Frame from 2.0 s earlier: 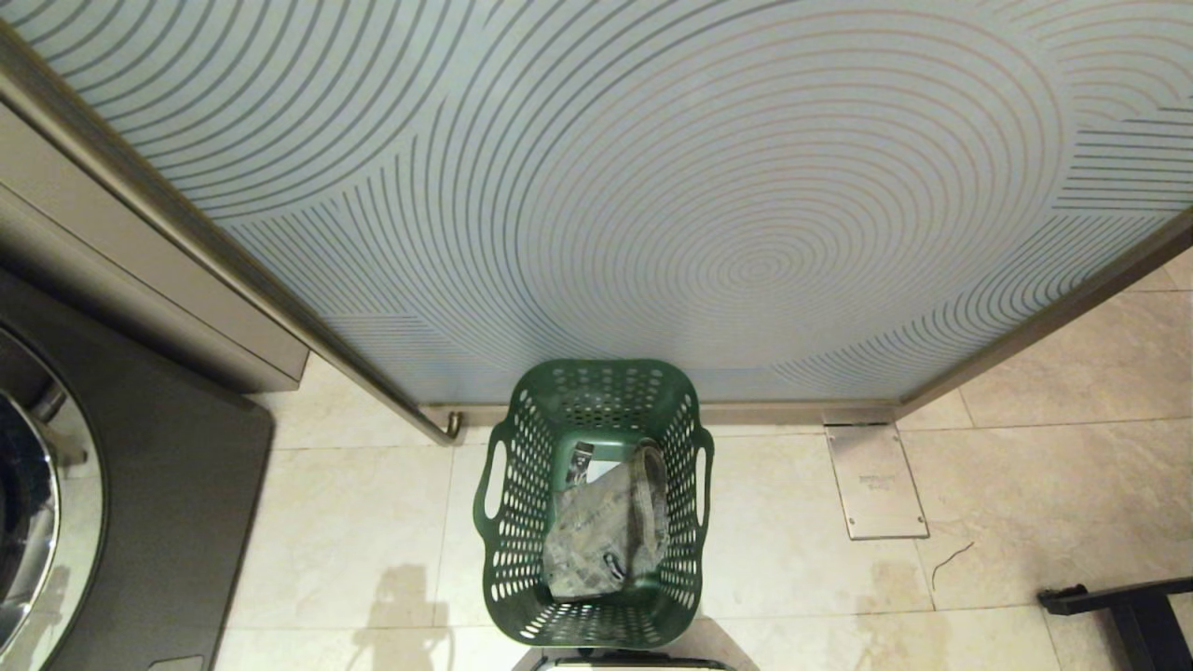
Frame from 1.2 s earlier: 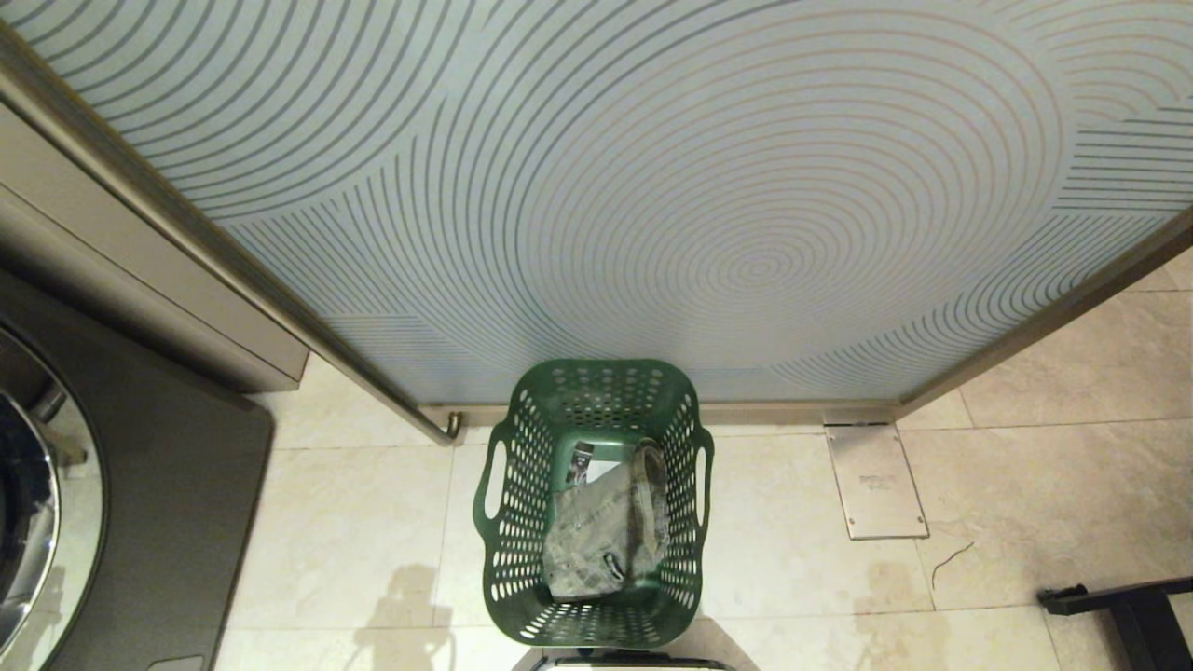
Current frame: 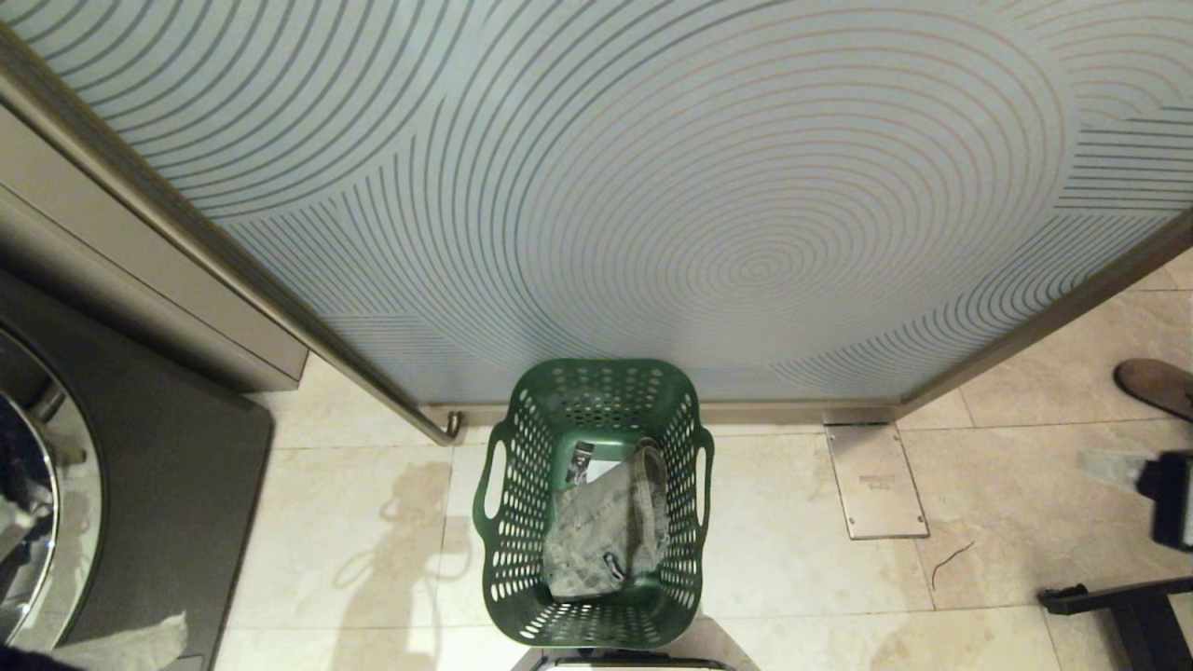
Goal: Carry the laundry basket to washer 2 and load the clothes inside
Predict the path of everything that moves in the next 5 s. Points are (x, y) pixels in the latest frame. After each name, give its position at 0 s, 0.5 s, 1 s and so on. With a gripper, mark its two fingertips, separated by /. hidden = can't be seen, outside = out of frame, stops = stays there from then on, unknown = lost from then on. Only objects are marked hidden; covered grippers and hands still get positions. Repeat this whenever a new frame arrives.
robot's left gripper: (179, 628)/(182, 629) (278, 505)/(281, 505) (350, 536)/(353, 536) (363, 550)/(386, 555) (371, 554)/(436, 569) (410, 537)/(485, 554) (425, 544)/(499, 561) (432, 542)/(505, 558) (432, 544)/(505, 560) (431, 548)/(505, 563) (442, 535)/(515, 550)
robot's right gripper: (1085, 454)/(1089, 454) (875, 378)/(878, 378) (789, 386)/(792, 386) (742, 409)/(762, 410) (719, 447)/(774, 448) (715, 476)/(784, 480) (705, 465)/(773, 471) (682, 432)/(746, 441) (660, 434)/(723, 442) (642, 443)/(707, 452) (622, 454)/(688, 462)

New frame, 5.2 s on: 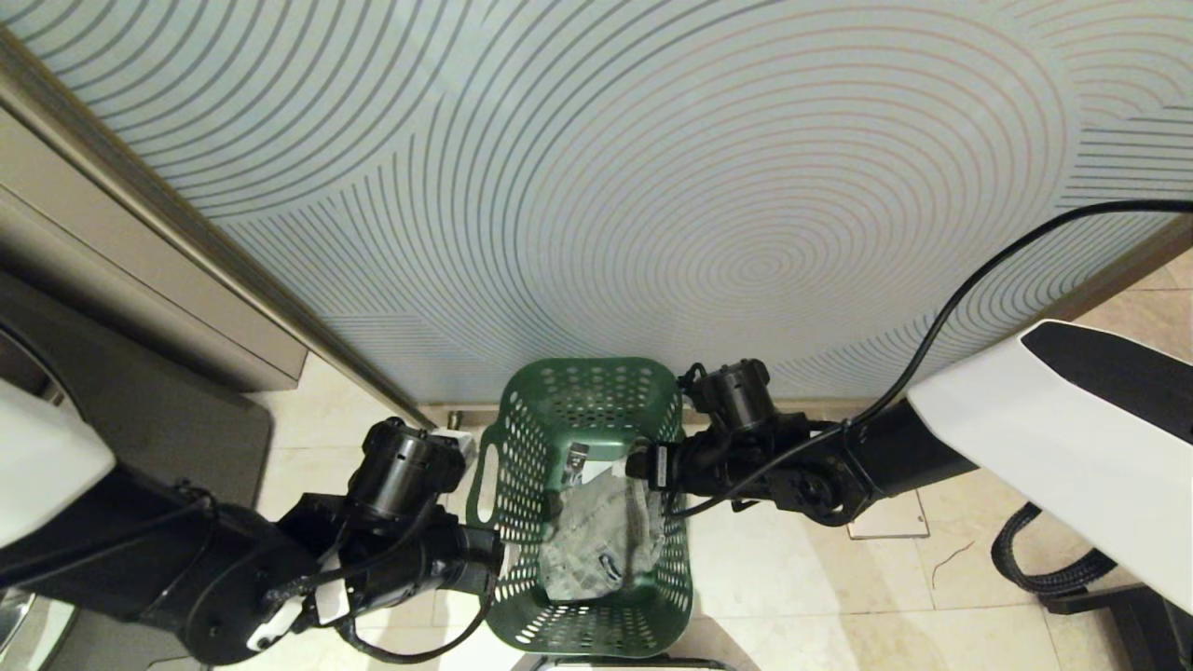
robot's left gripper: (443, 537)/(516, 551) (482, 528)/(552, 535) (500, 513)/(566, 518) (523, 520)/(588, 525) (555, 547)/(620, 538) (537, 523)/(604, 519) (522, 456)/(592, 457) (480, 425)/(549, 420) (450, 424)/(516, 418) (415, 426)/(481, 423) (401, 449)/(468, 451)
robot's right gripper: (614, 463)/(681, 469) (616, 479)/(683, 484) (617, 484)/(685, 488) (620, 493)/(688, 496) (624, 498)/(693, 502) (626, 498)/(695, 501) (628, 503)/(697, 506) (629, 506)/(699, 508) (631, 508)/(700, 510) stops

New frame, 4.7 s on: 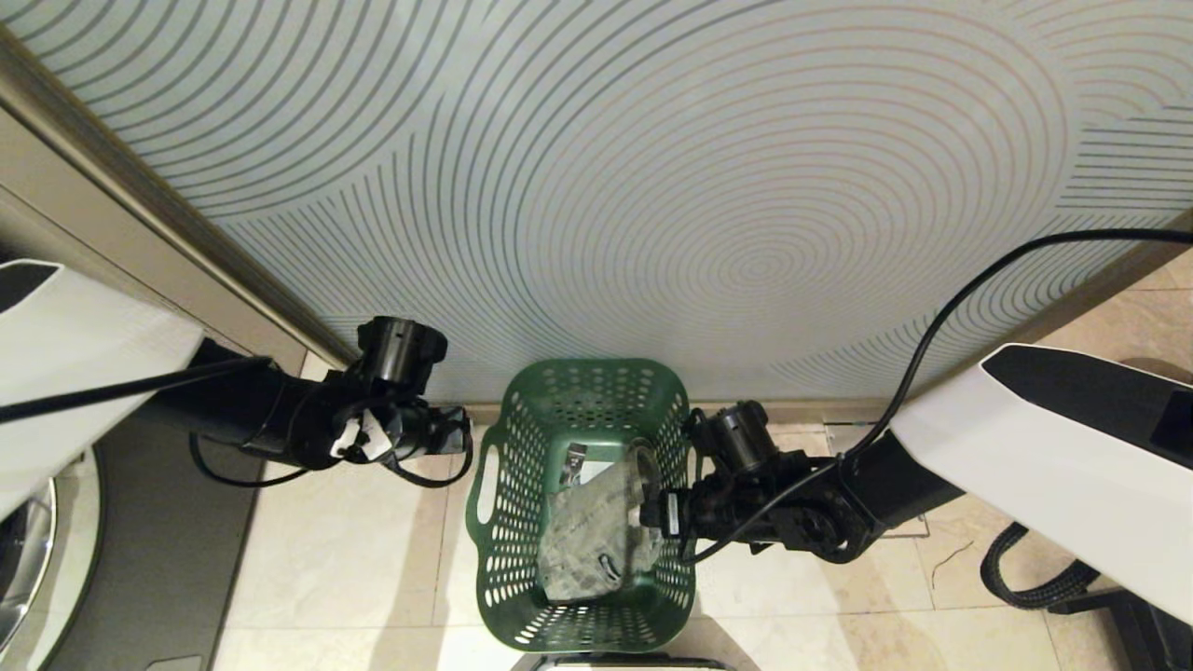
robot's left gripper: (401, 436)/(468, 433) (397, 460)/(464, 462) (405, 469)/(471, 471) (415, 473)/(482, 472) (414, 469)/(482, 470) (420, 498)/(488, 497) (456, 519)/(522, 516) (479, 522)/(543, 518) (493, 512)/(556, 509) (501, 500)/(562, 496) (501, 500)/(563, 495)
robot's right gripper: (632, 512)/(701, 512) (631, 518)/(701, 517) (628, 523)/(698, 521) (628, 525)/(699, 523) (629, 527)/(700, 525) (633, 531)/(704, 529) (635, 537)/(706, 535) (636, 539)/(707, 536) (638, 539)/(709, 536) (638, 539)/(709, 536) (645, 533)/(717, 530)

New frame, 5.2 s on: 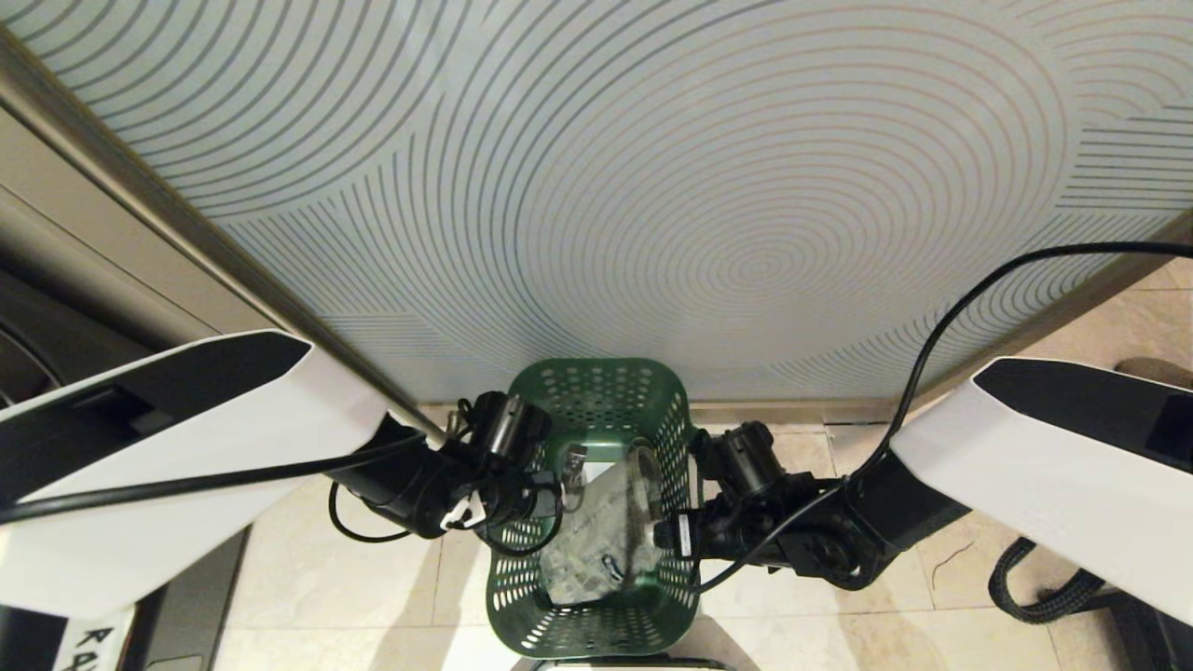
robot's left gripper: (501, 501)/(563, 497) (505, 501)/(567, 498) (505, 504)/(567, 501) (505, 507)/(567, 504) (507, 506)/(569, 503) (511, 507)/(574, 505) (514, 505)/(576, 502) (515, 506)/(577, 501) (516, 506)/(578, 501) (521, 505)/(572, 501) (543, 503)/(549, 503)
robot's right gripper: (649, 530)/(720, 526) (657, 510)/(728, 505) (649, 483)/(719, 478) (642, 476)/(712, 472) (627, 461)/(694, 458) (629, 477)/(696, 473) (632, 480)/(698, 476) (629, 474)/(695, 471) (632, 479)/(698, 476) (633, 472)/(699, 469) (660, 473)/(674, 472)

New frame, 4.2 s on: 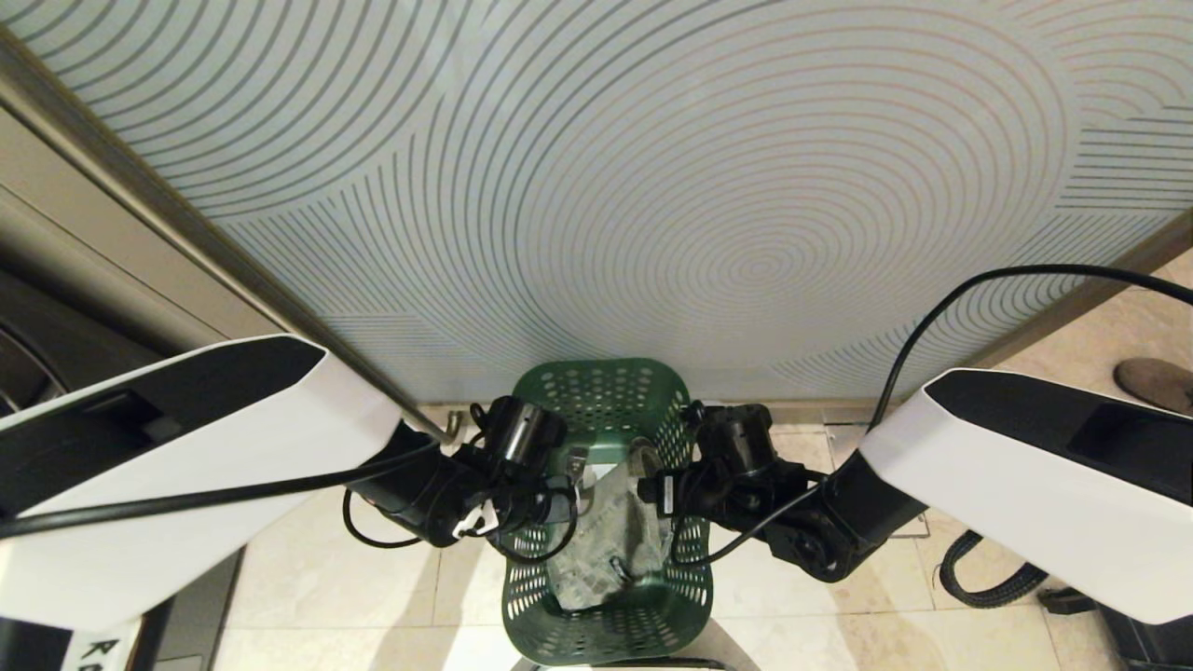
green laundry basket: (604, 513) (609, 514) (614, 515) (616, 516) (614, 516) (613, 523) (607, 533) (602, 545) (608, 559) (609, 571) (613, 587)
pale grey-green garment: (611, 533) (615, 533) (618, 533) (621, 532) (621, 533) (617, 540) (607, 549) (600, 562) (606, 582) (611, 594) (614, 615)
robot's left gripper: (515, 506)/(578, 501) (528, 504)/(565, 501) (547, 503)/(553, 503) (550, 503)/(556, 502) (537, 500)/(543, 498) (521, 528)/(528, 527) (506, 551)/(514, 550) (502, 563)/(509, 562) (504, 565)/(512, 564) (502, 575)/(510, 574) (508, 581)/(516, 581)
robot's right gripper: (631, 477)/(697, 474) (643, 471)/(690, 469) (665, 473)/(672, 473) (672, 469)/(678, 469) (679, 472)/(686, 472) (685, 480)/(692, 480) (693, 486)/(700, 485) (694, 485)/(702, 485) (702, 486)/(710, 486) (708, 489)/(715, 488) (712, 492)/(719, 491)

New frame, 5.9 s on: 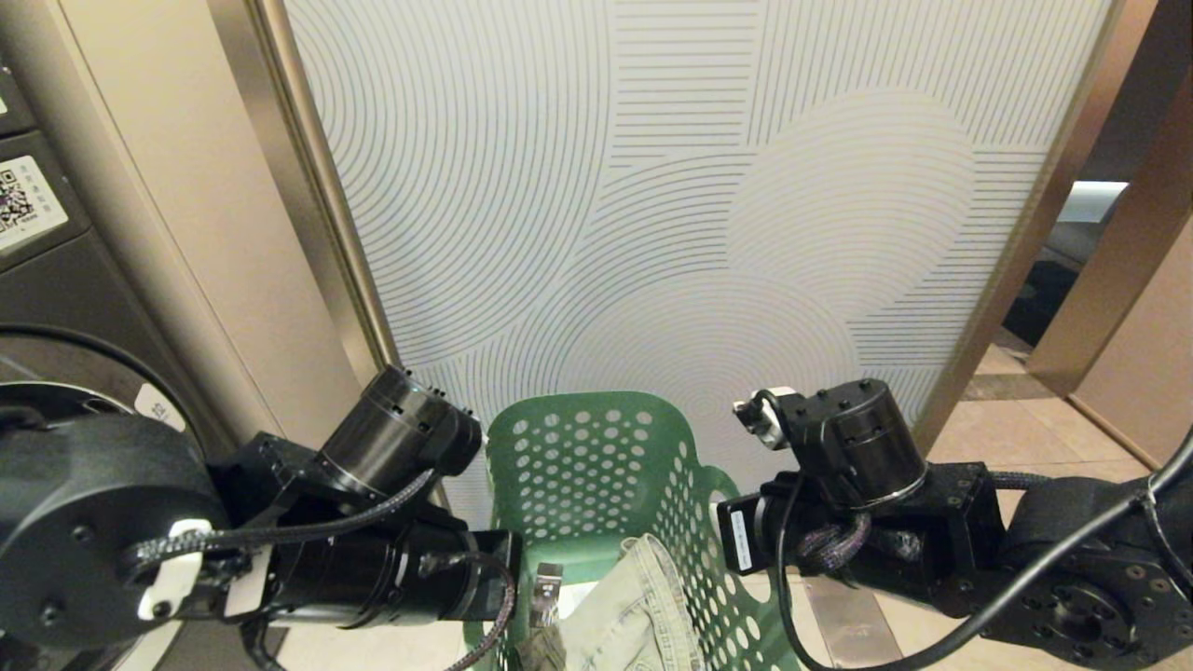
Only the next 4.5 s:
green laundry basket: (619, 613) (621, 618) (623, 623) (623, 626) (623, 630) (623, 633) (624, 637) (629, 640) (644, 631) (664, 600)
pale grey-green garment: (619, 652) (621, 655) (623, 659) (623, 662) (624, 664) (624, 665) (625, 667) (629, 669) (642, 661) (656, 637)
robot's left gripper: (508, 580)/(516, 580) (507, 581)/(515, 581) (507, 582)/(515, 582) (503, 590)/(511, 590) (501, 592)/(510, 592) (499, 597)/(507, 597) (498, 599)/(506, 599) (504, 595)/(512, 595) (518, 582)/(526, 582) (559, 547)/(566, 547)
robot's right gripper: (716, 503)/(723, 501) (722, 511)/(729, 509) (725, 514)/(731, 512) (726, 516)/(733, 515) (726, 518)/(733, 516) (729, 522)/(736, 520) (735, 530)/(742, 528) (740, 537)/(747, 535) (751, 515)/(758, 513) (769, 488)/(775, 487)

